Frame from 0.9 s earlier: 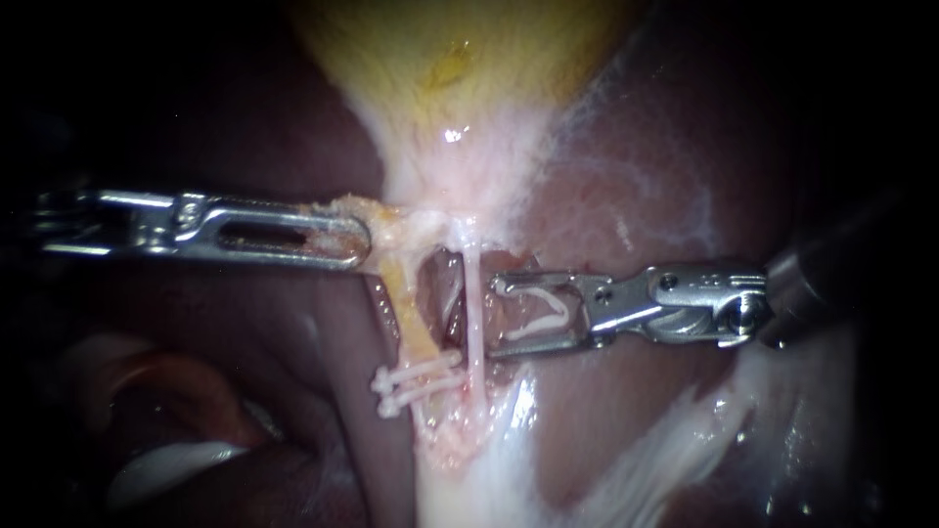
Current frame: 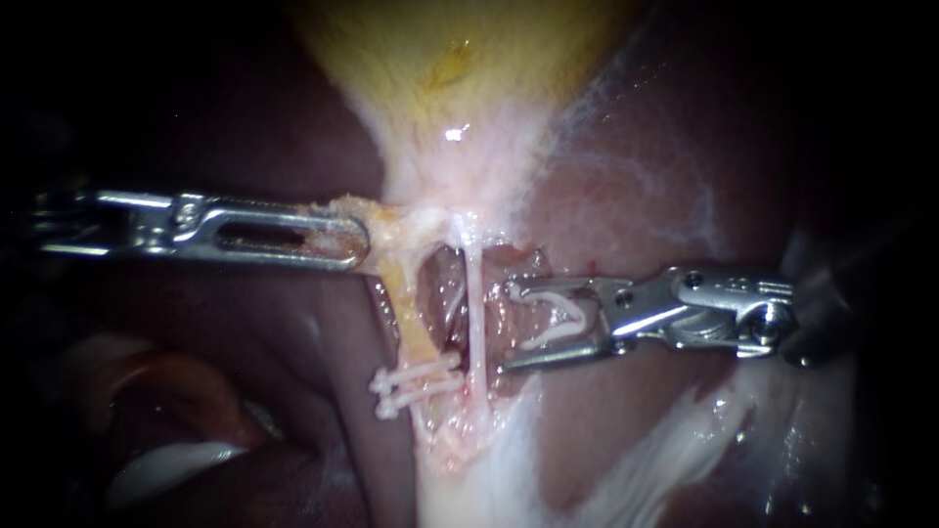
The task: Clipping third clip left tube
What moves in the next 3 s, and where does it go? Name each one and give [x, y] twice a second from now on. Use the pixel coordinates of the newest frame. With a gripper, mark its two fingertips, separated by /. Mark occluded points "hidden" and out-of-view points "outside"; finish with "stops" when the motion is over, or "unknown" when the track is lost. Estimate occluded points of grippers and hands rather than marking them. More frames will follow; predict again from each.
white surgical clip: [550, 318] [541, 315] [514, 314] [467, 320] [428, 322] [411, 318] [394, 315]
right gripper: [506, 286]/[502, 368] [494, 282]/[496, 362] [467, 279]/[461, 361] [427, 288]/[413, 368] [405, 290]/[372, 365] [376, 293]/[357, 352] [348, 297]/[341, 339]

